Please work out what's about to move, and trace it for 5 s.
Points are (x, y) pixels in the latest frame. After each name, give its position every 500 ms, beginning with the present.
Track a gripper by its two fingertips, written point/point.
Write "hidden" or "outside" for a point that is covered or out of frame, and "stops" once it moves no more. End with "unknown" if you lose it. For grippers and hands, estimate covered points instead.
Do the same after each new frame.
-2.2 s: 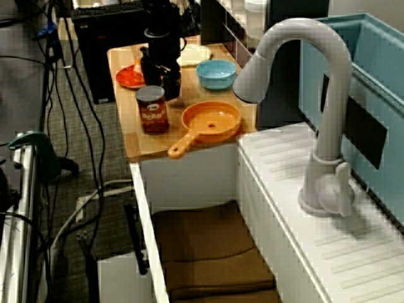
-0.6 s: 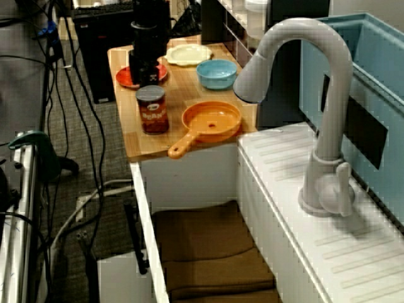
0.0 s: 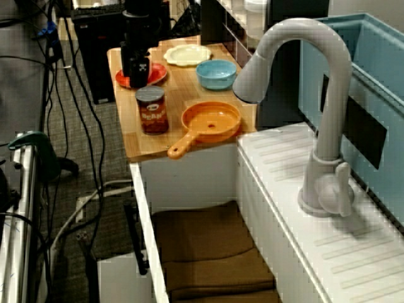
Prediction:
can of beans: (152, 110) (152, 110) (152, 110) (152, 110) (152, 110) (152, 110) (154, 106) (156, 100) (158, 96) stops
black robot gripper: (128, 76)/(139, 88) (125, 62)/(136, 72) (126, 62)/(137, 72) (131, 83)/(144, 97) (140, 103)/(155, 119) (153, 125)/(167, 142) (161, 121)/(169, 134) (169, 111)/(168, 119) (182, 101)/(176, 106) (189, 96)/(183, 100) (187, 92)/(181, 97)

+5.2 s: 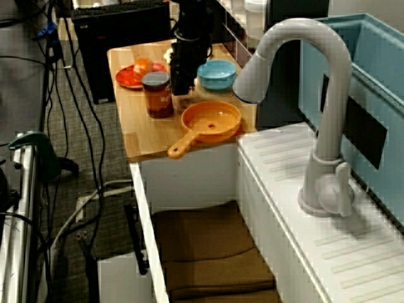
can of beans: (158, 95) (154, 96) (149, 99) (147, 100) (147, 100) (147, 100) (147, 100) (147, 100) (147, 100) (147, 100) (153, 102)
black robot gripper: (186, 90)/(180, 95) (172, 79)/(166, 83) (163, 75)/(158, 79) (163, 63)/(159, 68) (150, 46)/(147, 51) (143, 63)/(140, 68) (131, 78)/(129, 83) (126, 81)/(125, 87) (122, 85)/(122, 91) (117, 90)/(119, 95) (125, 94)/(128, 100)

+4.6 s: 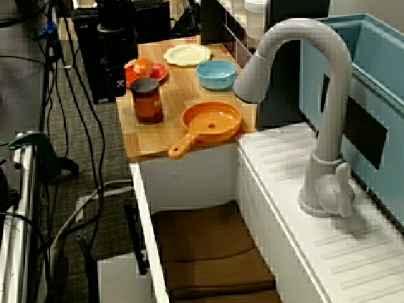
can of beans: (147, 100) (155, 102) (172, 105) (176, 105) (176, 105) (176, 105) (176, 105) (176, 114) (189, 155) (214, 217) (228, 222)
orange frying pan: (208, 125) (208, 125) (209, 126) (212, 126) (212, 126) (212, 126) (212, 126) (216, 128) (220, 129) (224, 130) (224, 130)
black robot gripper: (116, 91)/(118, 97) (128, 95)/(131, 101) (146, 103)/(148, 109) (150, 98)/(151, 103) (153, 88)/(154, 93) (162, 79)/(164, 84) (162, 90)/(166, 94) (160, 106)/(165, 110) (165, 113)/(169, 117) (167, 107)/(171, 111) (164, 94)/(173, 98)

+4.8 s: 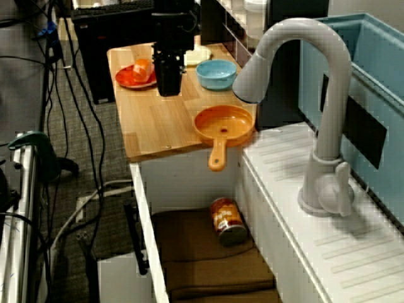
black robot gripper: (166, 93)/(170, 96) (161, 95)/(178, 102) (163, 104)/(186, 111) (169, 109)/(196, 115) (177, 115)/(204, 119) (183, 121)/(210, 124) (183, 124)/(210, 128) (183, 127)/(209, 132) (183, 125)/(209, 129) (183, 120)/(208, 125) (182, 110)/(208, 115)

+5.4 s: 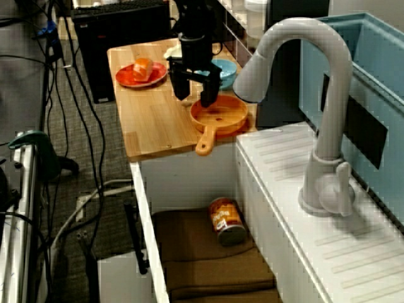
black robot gripper: (182, 100)/(207, 107) (182, 93)/(207, 100) (183, 87)/(208, 94) (181, 87)/(205, 93) (177, 89)/(200, 96) (175, 85)/(194, 93) (177, 85)/(192, 97) (181, 78)/(191, 89) (185, 72)/(190, 82) (188, 70)/(189, 80) (185, 73)/(192, 82)

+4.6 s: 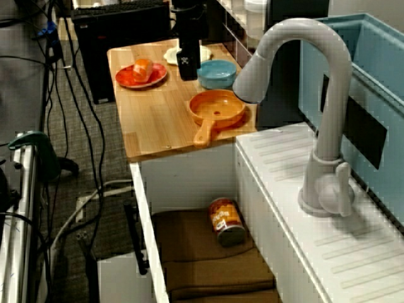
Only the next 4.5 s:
orange frying pan: (216, 112) (216, 112) (216, 112) (216, 112) (216, 112) (216, 112) (216, 112) (215, 111) (209, 110) (203, 108)
black robot gripper: (189, 70)/(189, 80) (184, 74)/(192, 83) (172, 80)/(189, 88) (173, 87)/(193, 94) (176, 92)/(196, 98) (178, 93)/(199, 100) (179, 97)/(199, 104) (179, 99)/(199, 107) (180, 98)/(194, 104) (180, 97)/(189, 100)

